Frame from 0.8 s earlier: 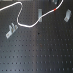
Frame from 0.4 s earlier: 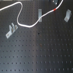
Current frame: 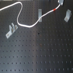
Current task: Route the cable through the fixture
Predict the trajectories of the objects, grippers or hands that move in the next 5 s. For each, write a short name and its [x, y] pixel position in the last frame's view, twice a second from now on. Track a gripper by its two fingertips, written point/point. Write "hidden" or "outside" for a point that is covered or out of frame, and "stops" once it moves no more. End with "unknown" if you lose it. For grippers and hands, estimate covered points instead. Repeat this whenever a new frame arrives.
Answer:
white cable with red marker: [36, 23] [36, 23] [37, 22] [39, 20] [39, 19] stops
robot gripper: [61, 6]/[63, 5] [56, 8]/[57, 8] [53, 6]/[54, 6] [49, 4]/[50, 4] [49, 4]/[50, 3] [50, 3]/[51, 3] [52, 2]/[53, 2] [52, 1]/[54, 1] outside outside outside

